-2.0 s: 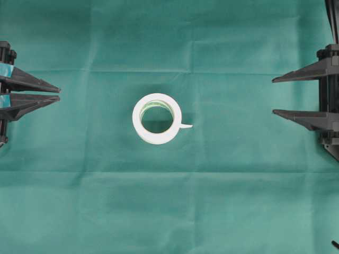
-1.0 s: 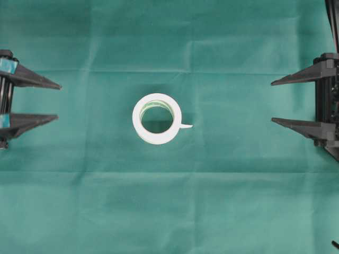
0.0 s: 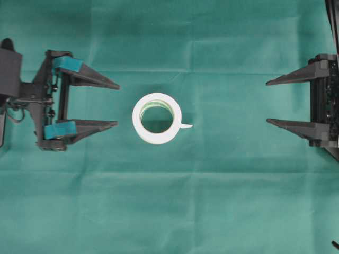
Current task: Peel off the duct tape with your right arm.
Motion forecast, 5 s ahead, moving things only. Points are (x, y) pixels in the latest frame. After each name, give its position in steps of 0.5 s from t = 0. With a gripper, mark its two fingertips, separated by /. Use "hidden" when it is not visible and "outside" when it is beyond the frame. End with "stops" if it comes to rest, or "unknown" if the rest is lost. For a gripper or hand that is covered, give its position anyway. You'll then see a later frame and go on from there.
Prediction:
robot's left gripper: (120, 85)/(117, 131) (146, 88)/(144, 133) (153, 105)/(150, 147) (155, 114)/(151, 154) (159, 119)/(155, 157) (160, 122)/(157, 157) (158, 123)/(156, 157) (158, 124)/(156, 156) (158, 131)/(156, 147) (153, 140)/(152, 147) (161, 136)/(160, 144)
robot's right gripper: (270, 125)/(267, 84) (270, 125)/(267, 84) (270, 125)/(267, 84) (270, 125)/(267, 84) (270, 125)/(267, 84) (270, 125)/(267, 84) (269, 126)/(266, 85) (266, 126)/(263, 86) (266, 127)/(263, 87) (266, 127)/(263, 87) (256, 129)/(252, 92)

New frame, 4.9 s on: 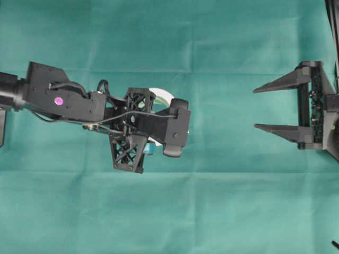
white duct tape roll: (152, 116) (152, 111) (153, 107) (152, 105) (152, 104) (152, 107) stops
robot's left gripper: (161, 137)/(159, 145) (161, 132)/(159, 141) (161, 128)/(159, 136) (161, 128)/(159, 136) (161, 127)/(159, 136) (159, 128)/(158, 137) (159, 131)/(158, 139) (158, 131)/(157, 139) stops
robot's right gripper: (259, 129)/(256, 91) (243, 134)/(239, 96) (212, 138)/(209, 101) (188, 133)/(187, 96) (186, 121)/(187, 86) (185, 117)/(187, 84) (184, 120)/(186, 88) (184, 111)/(184, 105) (184, 112)/(184, 108) (184, 114)/(184, 112) (183, 114)/(183, 114)

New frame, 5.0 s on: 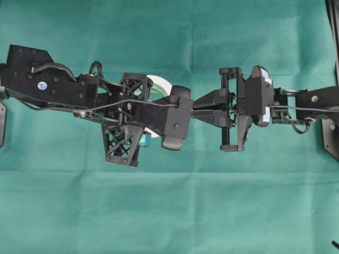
white duct tape roll: (150, 106) (149, 110) (153, 133) (159, 154) (169, 177) (185, 191) (198, 200) (204, 206) (205, 204) (202, 205) (188, 204)
robot's left gripper: (157, 129)/(155, 137) (156, 136)/(154, 144) (155, 158)/(152, 166) (160, 189)/(155, 197) (161, 205)/(155, 212) (168, 218)/(162, 224) (179, 229)/(172, 234) (184, 236)/(177, 239) (185, 236)/(178, 240) (184, 235)/(177, 240) (172, 232)/(165, 238)
robot's right gripper: (183, 114)/(183, 114) (183, 115)/(183, 115) (184, 107)/(184, 107) (182, 100)/(182, 100) (179, 86)/(179, 86) (170, 73)/(170, 73) (168, 73)/(168, 73) (166, 76)/(166, 76) (165, 77)/(165, 77) (165, 76)/(165, 76) (167, 74)/(167, 74)

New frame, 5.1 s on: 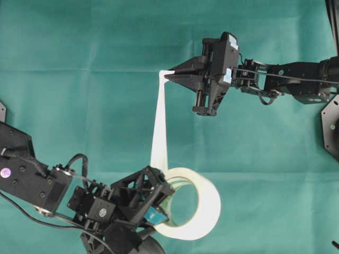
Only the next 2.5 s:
white duct tape roll: (185, 204) (162, 187) (149, 168) (147, 156) (145, 152) (144, 145)
robot's left gripper: (168, 230)/(162, 236) (151, 210)/(145, 216) (144, 185)/(139, 192) (143, 174)/(139, 181) (142, 167)/(138, 175) (140, 160)/(137, 167)
robot's right gripper: (168, 73)/(168, 73) (169, 67)/(169, 67) (170, 64)/(170, 64) (174, 67)/(174, 67) (178, 69)/(178, 69) (181, 72)/(181, 72)

